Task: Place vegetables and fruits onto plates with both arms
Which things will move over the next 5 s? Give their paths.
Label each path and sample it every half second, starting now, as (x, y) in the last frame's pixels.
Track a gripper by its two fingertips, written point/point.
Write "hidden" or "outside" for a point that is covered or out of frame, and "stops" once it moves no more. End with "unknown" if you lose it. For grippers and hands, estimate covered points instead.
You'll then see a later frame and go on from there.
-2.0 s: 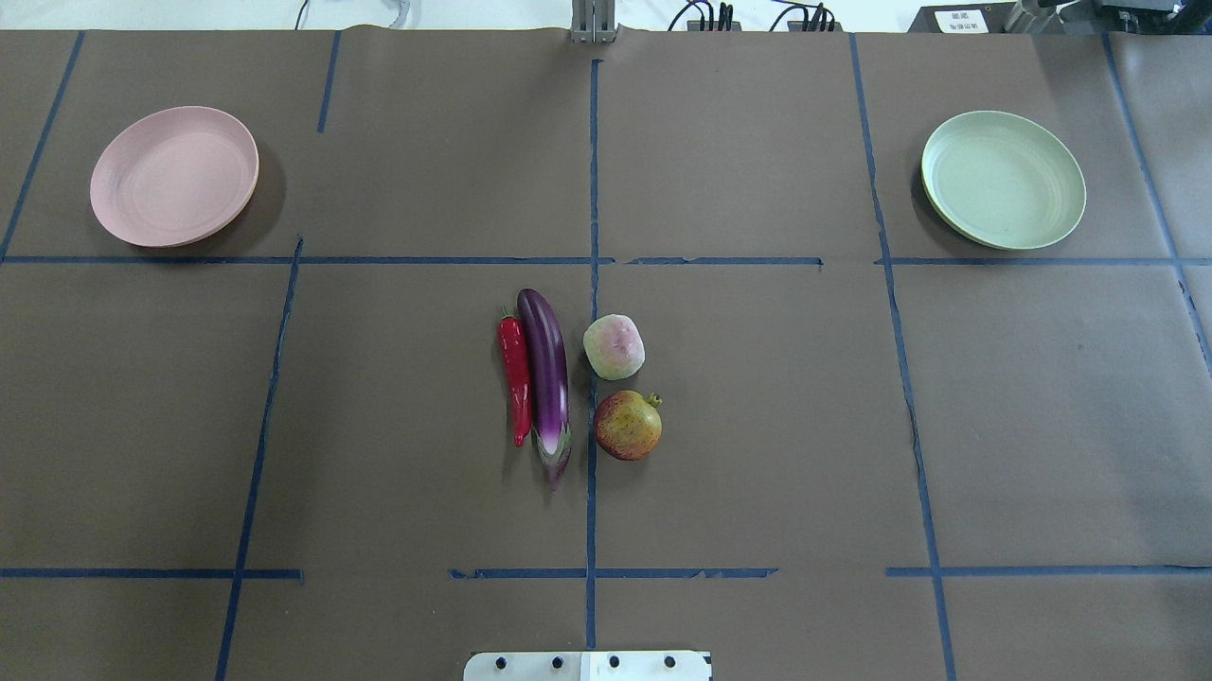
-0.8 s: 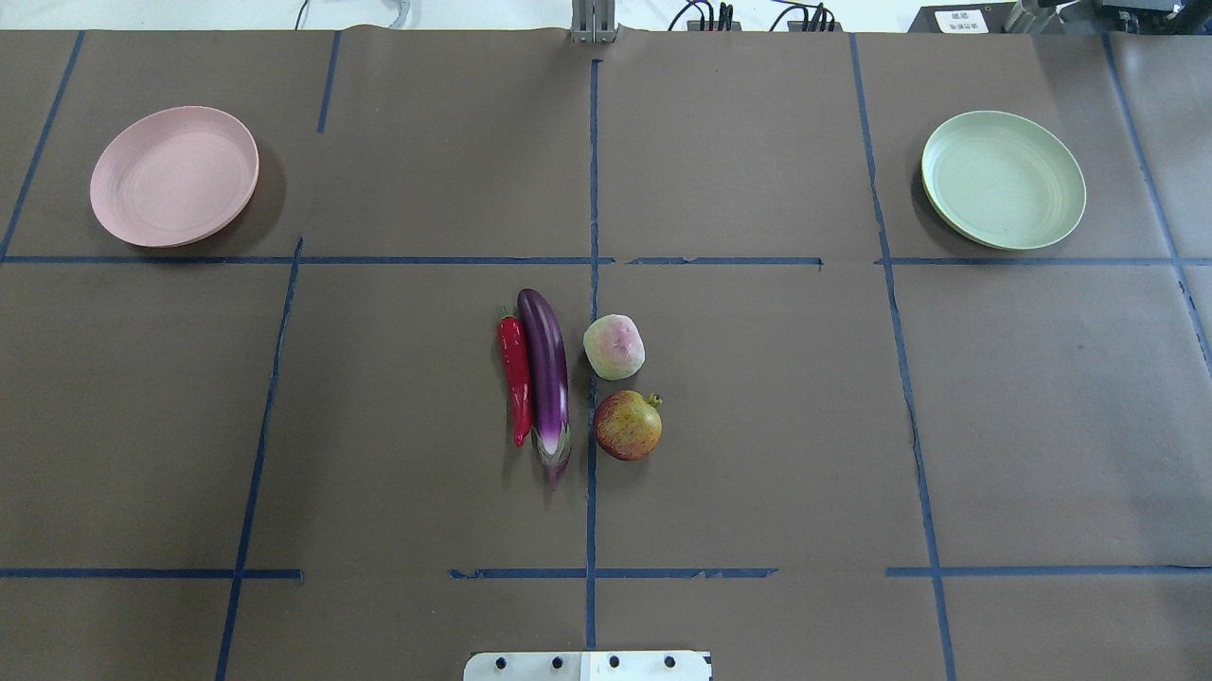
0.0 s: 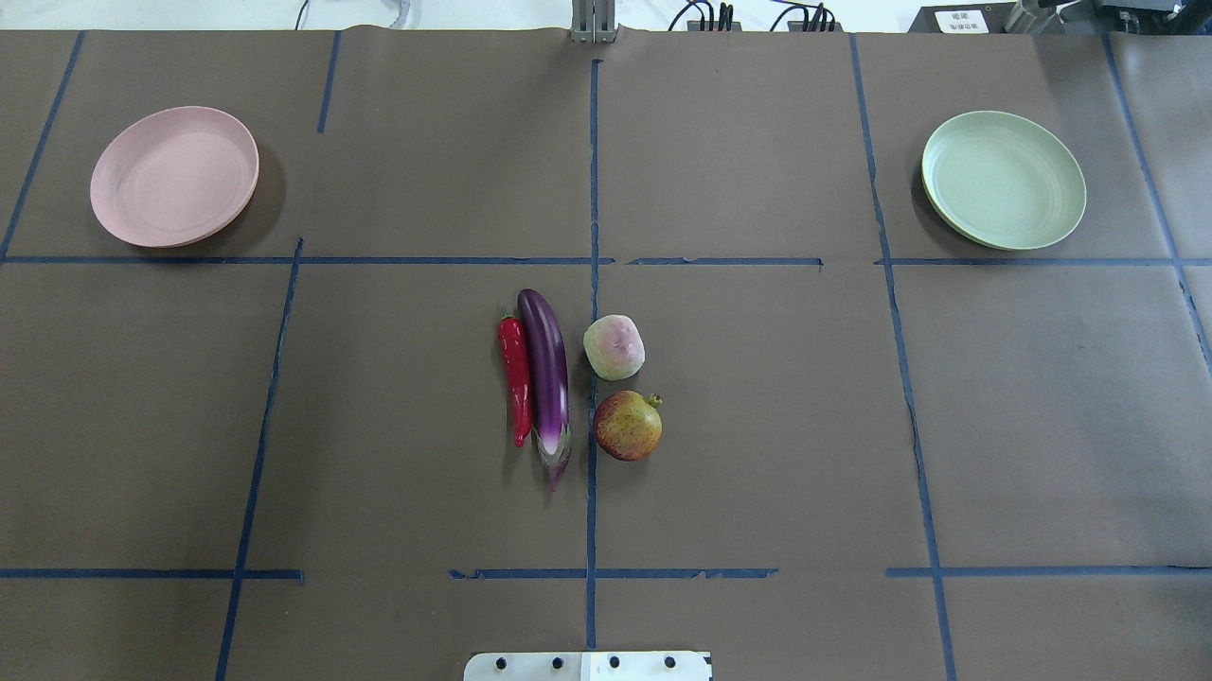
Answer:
pale peach: (614, 346) (614, 346) (614, 346) (614, 346) (614, 346) (614, 346) (615, 337) (704, 291) (862, 218) (1013, 148) (1042, 152)
robot's left gripper: outside outside outside outside outside outside outside outside (185, 305)/(259, 304) (378, 359)/(455, 354) (468, 369)/(542, 364)
robot's right gripper: outside (1091, 286)/(1165, 291) (826, 298)/(899, 297) (638, 313)/(710, 304) (594, 325)/(662, 312) (580, 343)/(646, 332) (579, 349)/(639, 341) (640, 268)/(695, 268) (836, 179)/(892, 187) (980, 145)/(1035, 148) (1023, 151)/(1078, 150)

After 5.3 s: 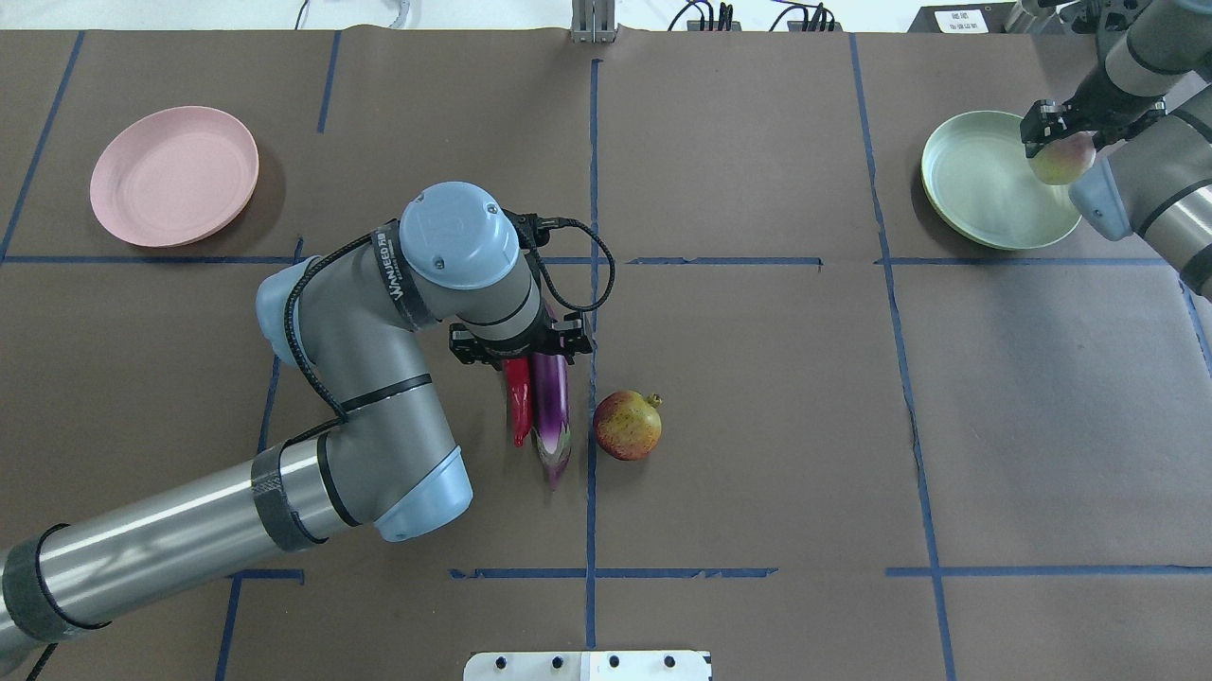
pale peach: (1060, 155) (1049, 166) (1042, 174) (1042, 174) (1042, 174) (1042, 174) (1042, 174) hidden (1042, 174) stops
purple eggplant: (547, 382) (547, 382) (548, 382) (550, 384) (561, 367) (533, 317) (368, 204) (206, 142) (156, 129) (136, 151) (136, 151)
red-yellow pomegranate: (629, 426) (629, 426) (629, 426) (629, 426) (631, 421) (630, 421) (622, 438) (629, 445) (629, 452) (637, 450) (642, 454)
robot's left gripper: (499, 364)/(568, 358) (521, 371)/(574, 367) (527, 380)/(577, 377) (533, 385)/(580, 383) (558, 384)/(585, 383) (533, 307)/(558, 303) (356, 203)/(382, 197) (182, 141)/(208, 139) (145, 130)/(172, 130) (133, 114)/(203, 111) (157, 116)/(225, 106)
robot's right gripper: (1030, 153)/(1085, 151) (1038, 144)/(1107, 138) (1042, 143)/(1111, 137) (1043, 145)/(1112, 140) (1047, 145)/(1116, 141) (1060, 132)/(1129, 131) (1018, 154)/(1083, 172) (810, 271)/(876, 309) (629, 390)/(699, 434) (594, 401)/(661, 443) (599, 413)/(664, 454)

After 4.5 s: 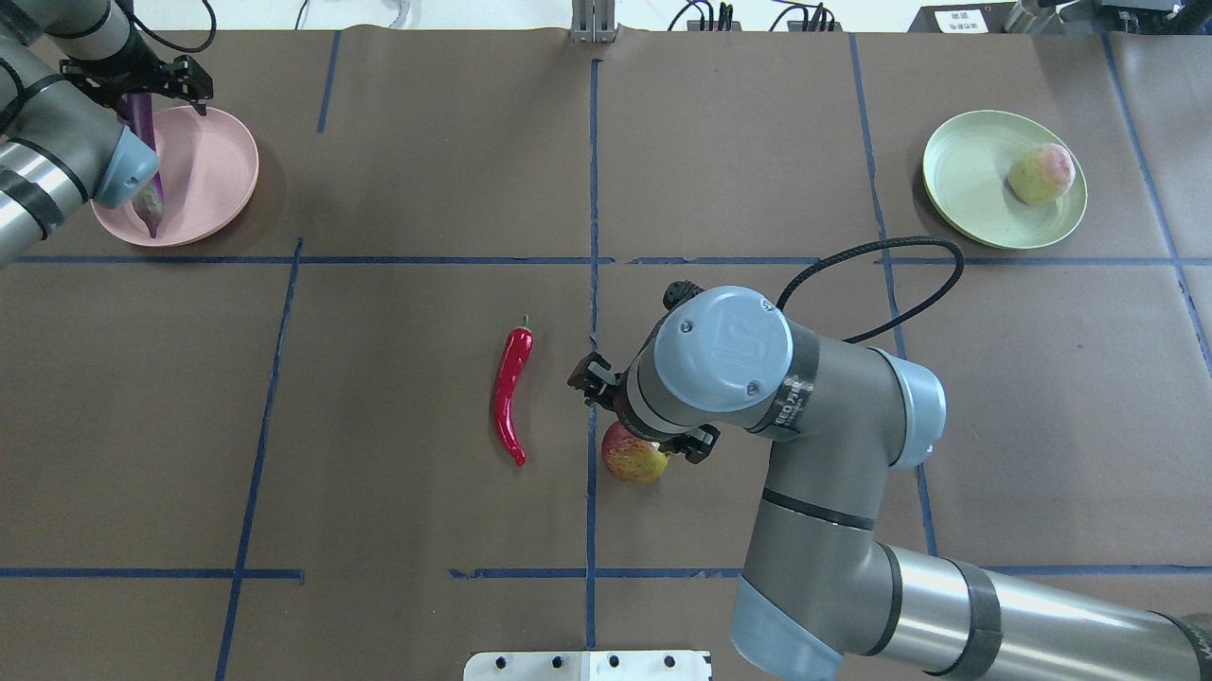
red-yellow pomegranate: (636, 450) (641, 454) (643, 454) (644, 454) (649, 446) (715, 348) (786, 255) (890, 191) (978, 142) (981, 163) (982, 182)
red chili pepper: (509, 393) (509, 393) (509, 393) (509, 393) (509, 393) (509, 393) (509, 393) (509, 393) (494, 375) (406, 268) (313, 179)
robot's left gripper: (132, 115)/(202, 112) (157, 116)/(225, 106) (162, 116)/(229, 102) (166, 113)/(233, 98) (191, 119)/(256, 100) (335, 200)/(398, 179) (458, 321)/(520, 317) (482, 351)/(534, 360) (503, 355)/(524, 359) (439, 247)/(460, 248) (285, 138)/(307, 136)
robot's right gripper: (595, 402)/(663, 443) (599, 412)/(663, 453) (605, 424)/(668, 466) (613, 431)/(674, 473) (619, 440)/(674, 477) (649, 353)/(707, 390) (762, 236)/(827, 260) (867, 169)/(937, 180) (956, 141)/(1027, 142) (976, 160)/(1042, 159) (954, 188)/(1020, 187)

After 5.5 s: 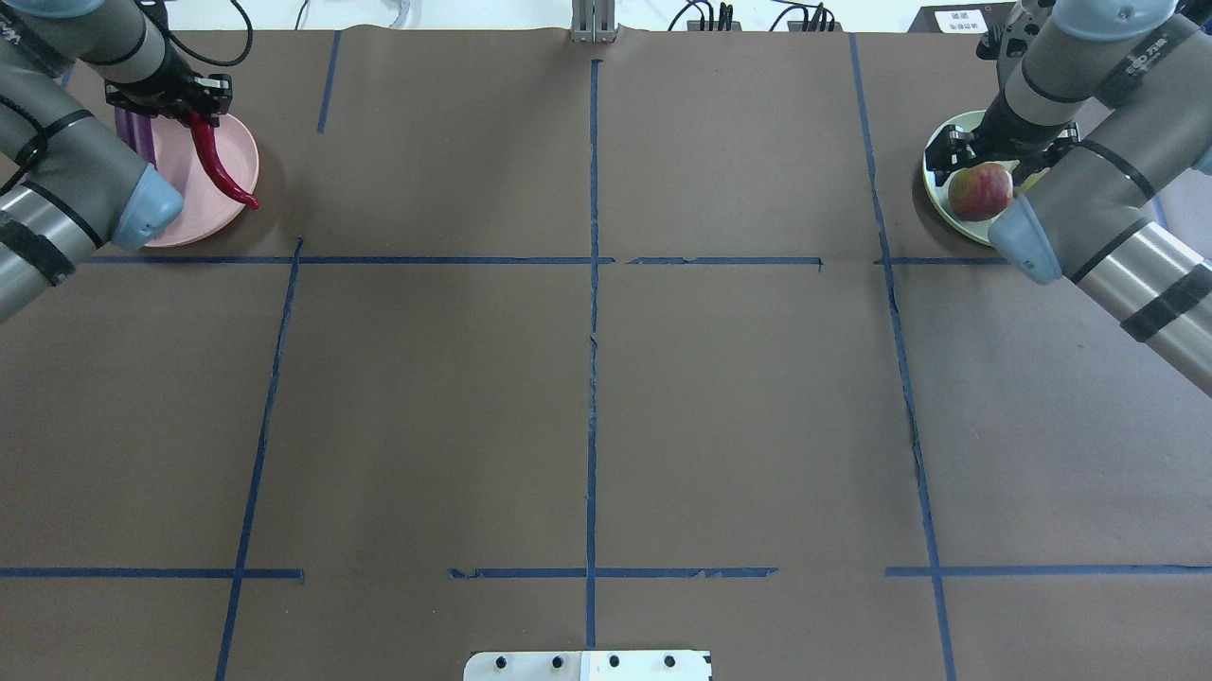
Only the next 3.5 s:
red chili pepper: (214, 157) (178, 168) (165, 187) stops
robot's left gripper: (192, 123)/(214, 122) (141, 126)/(183, 128) (115, 130)/(184, 129) (21, 138)/(93, 138) outside outside outside outside
robot's right gripper: (939, 183)/(1010, 182) (943, 201)/(1026, 204) (1026, 276)/(1119, 284) (1150, 288)/outside outside outside outside outside

